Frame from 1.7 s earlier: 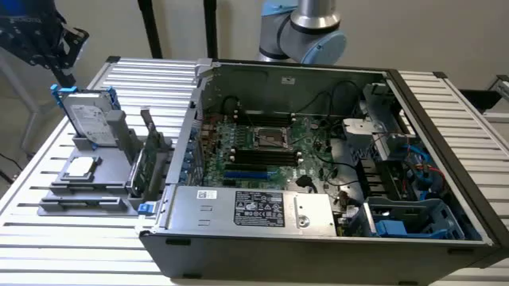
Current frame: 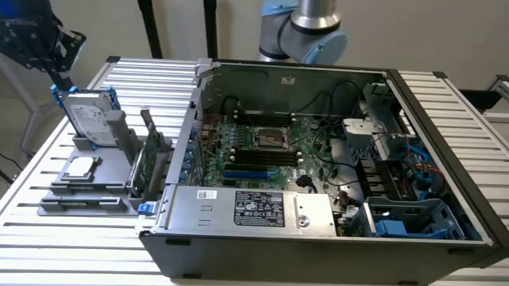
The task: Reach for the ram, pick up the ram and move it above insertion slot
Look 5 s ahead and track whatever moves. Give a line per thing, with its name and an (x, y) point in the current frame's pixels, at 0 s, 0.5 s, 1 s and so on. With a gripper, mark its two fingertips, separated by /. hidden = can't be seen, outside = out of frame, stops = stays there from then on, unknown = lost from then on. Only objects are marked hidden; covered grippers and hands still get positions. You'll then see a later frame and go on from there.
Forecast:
gripper: (68, 87)/(68, 87) (62, 96)/(62, 96) (55, 105)/(54, 105) (47, 115)/(47, 115) (40, 125)/(39, 125) stops

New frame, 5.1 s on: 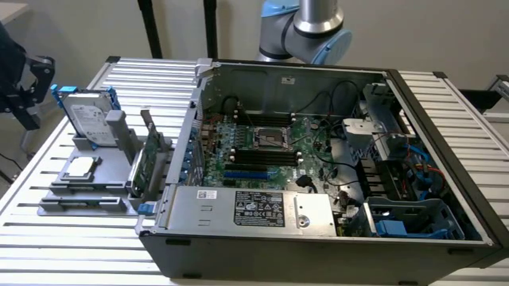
gripper: (36, 126)/(36, 126) (36, 126)/(35, 126) (35, 126)/(35, 126) (35, 126)/(34, 127) (35, 127)/(35, 127) (37, 129)/(37, 129) (40, 131)/(39, 132) (42, 133)/(41, 133) (44, 134)/(44, 134) stops

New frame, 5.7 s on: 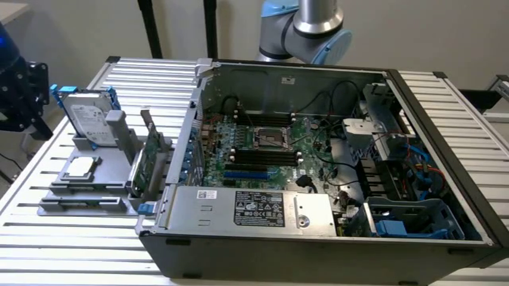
gripper: (47, 138)/(47, 138) (47, 139)/(47, 139) (48, 137)/(46, 140) (51, 132)/(43, 146) (54, 135)/(45, 152) (57, 140)/(47, 156) (59, 144)/(50, 161) (61, 149)/(52, 165) (64, 153)/(55, 170) (66, 157)/(57, 174) (68, 162)/(59, 178)

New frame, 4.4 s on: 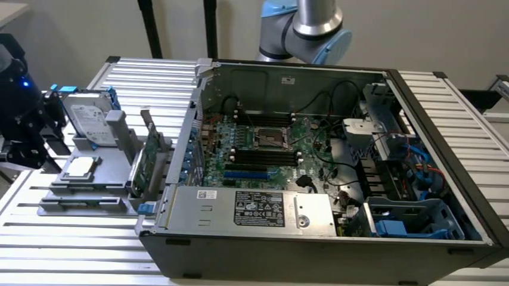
gripper: (65, 156)/(57, 173) (67, 161)/(59, 177) (69, 165)/(61, 182) (70, 170)/(62, 187) (72, 175)/(64, 192) (75, 178)/(67, 195) (78, 182)/(71, 198) (81, 185)/(74, 201) (83, 188)/(76, 204) (85, 190)/(78, 207) (87, 193)/(80, 209)

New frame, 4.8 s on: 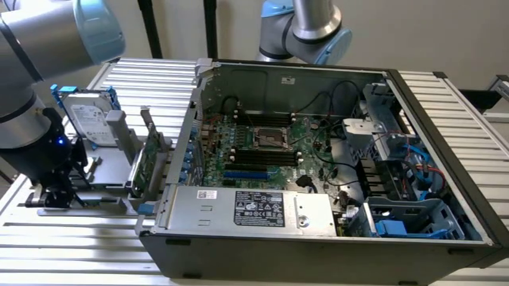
green RAM stick: (82, 202) (82, 202) (82, 202) (82, 202) (82, 202) (82, 202) (81, 201) (80, 199) (76, 194) (72, 188) (68, 182)
gripper: (86, 192)/(80, 208) (88, 195)/(82, 211) (89, 197)/(83, 213) (88, 198)/(83, 212) (87, 203)/(85, 208) (86, 204)/(85, 206) (86, 204)/(85, 206) (84, 202)/(84, 204) (81, 198)/(80, 199) (76, 191)/(75, 193) (72, 183)/(71, 185)

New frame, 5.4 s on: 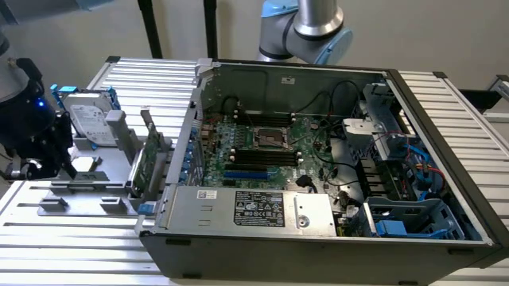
green RAM stick: (66, 176) (72, 168) (79, 159) (87, 150) (96, 140) (106, 133) (117, 127) (135, 126) (152, 126) (170, 125) (180, 124)
gripper: (72, 177)/(71, 179) (77, 168)/(76, 170) (86, 159)/(85, 161) (97, 150)/(96, 152) (108, 139)/(107, 141) (118, 129)/(117, 131) (134, 126)/(133, 128) (151, 125)/(151, 127) (169, 125)/(168, 127) (186, 124)/(186, 126) (203, 123)/(202, 125)

